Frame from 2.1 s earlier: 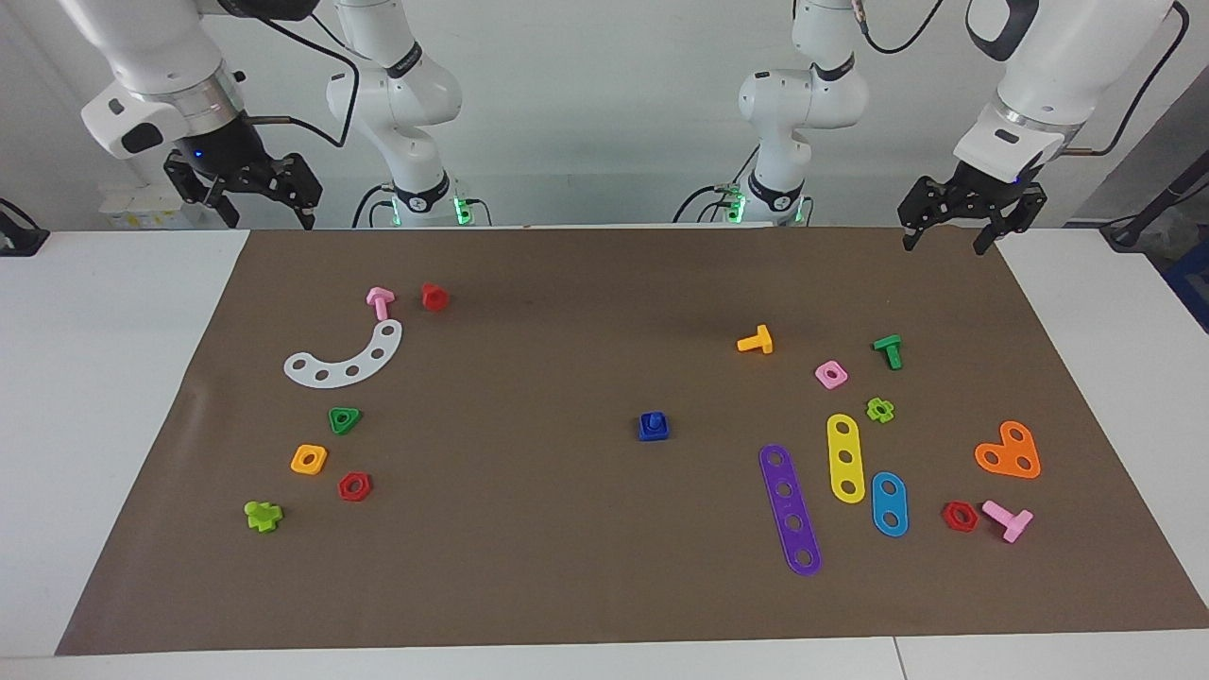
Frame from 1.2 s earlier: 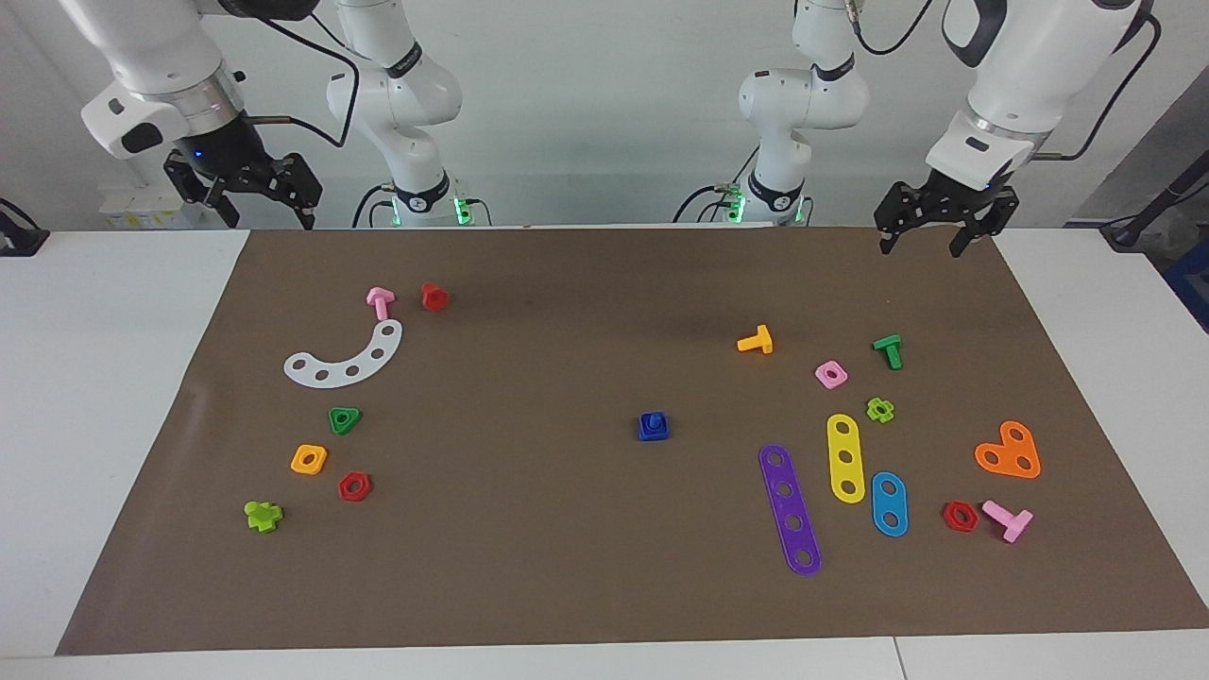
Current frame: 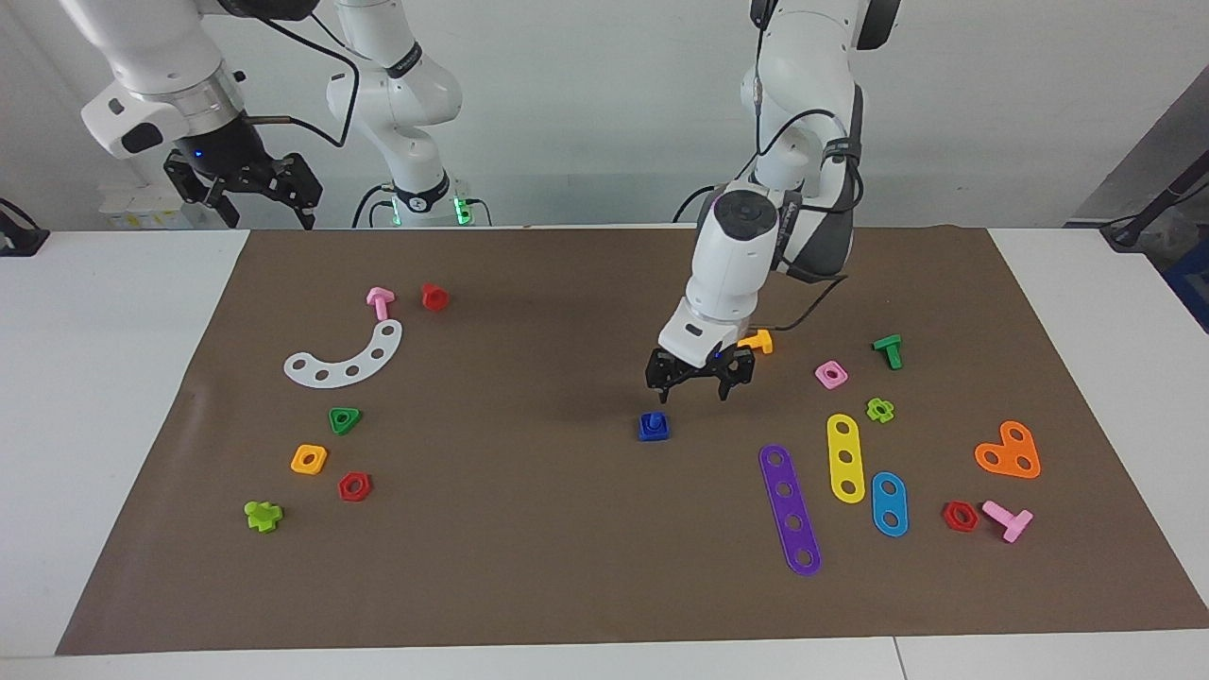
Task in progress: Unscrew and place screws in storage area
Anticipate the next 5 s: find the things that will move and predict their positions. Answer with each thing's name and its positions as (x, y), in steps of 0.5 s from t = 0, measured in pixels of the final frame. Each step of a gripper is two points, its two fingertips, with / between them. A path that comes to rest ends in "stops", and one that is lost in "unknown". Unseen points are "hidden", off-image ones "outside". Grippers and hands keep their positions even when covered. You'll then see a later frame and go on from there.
blue square nut: (654, 423) (654, 423) (654, 423) (654, 423) (654, 423) (663, 419) (711, 411) (789, 399) (781, 400) stops
robot's left gripper: (666, 399)/(721, 396) (635, 424)/(684, 423) (625, 418)/(666, 418) (635, 421)/(668, 423) (642, 424)/(668, 425) (642, 417)/(668, 417) (695, 410)/(722, 408) (780, 393)/(807, 394) (768, 395)/(797, 397) (770, 386)/(822, 389) (866, 319)/(925, 317)
robot's right gripper: (235, 221)/(306, 224) (235, 221)/(306, 224) (235, 221)/(306, 224) (235, 221)/(306, 224) (235, 221)/(306, 224) (235, 221)/(306, 224) (235, 221)/(306, 224) (235, 221)/(306, 224) (232, 221)/(303, 224) (264, 256)/(337, 256) (497, 376)/(560, 379)

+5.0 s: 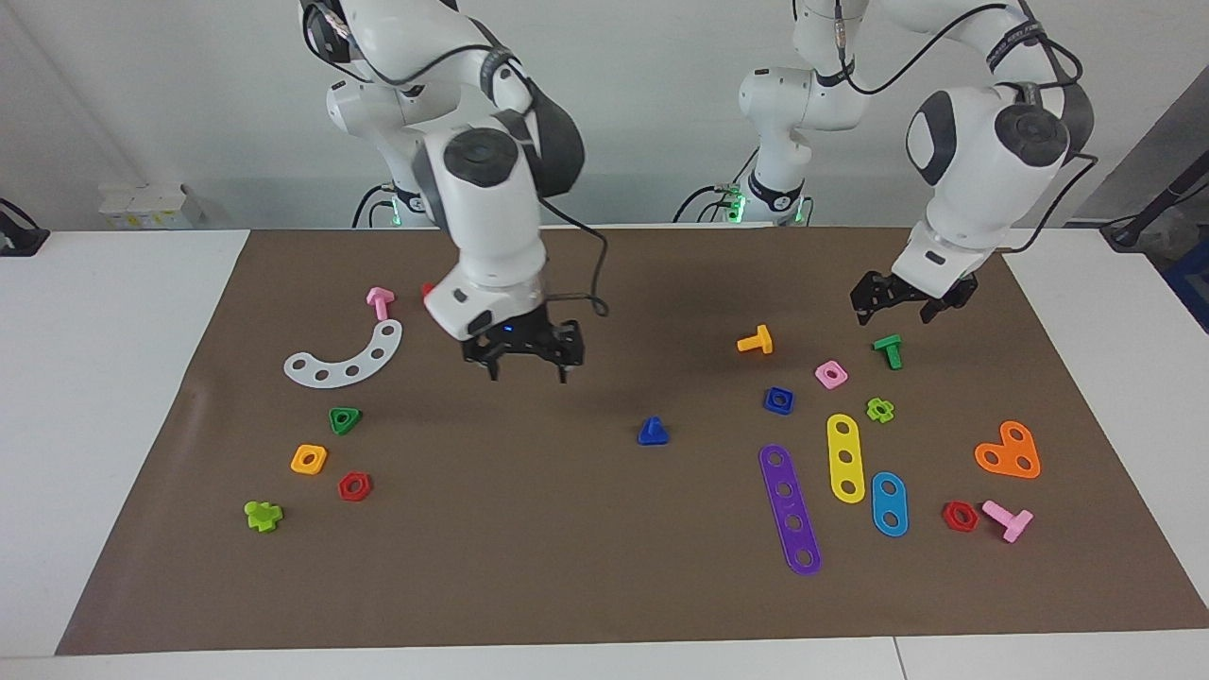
blue triangle-head screw: (654, 433) (654, 433) (654, 433) (654, 433) (650, 434) (503, 428) (393, 412) stops
robot's left gripper: (867, 318)/(926, 316) (892, 252)/(953, 250) stops
robot's right gripper: (501, 377)/(564, 380) (610, 422)/(664, 421) (635, 426)/(672, 422) (643, 430)/(667, 427) (648, 431)/(658, 429) (513, 431)/(526, 430) (384, 408)/(396, 406) (383, 408)/(394, 406) (340, 406)/(391, 402) (243, 304)/(310, 306) (199, 216)/(268, 226)

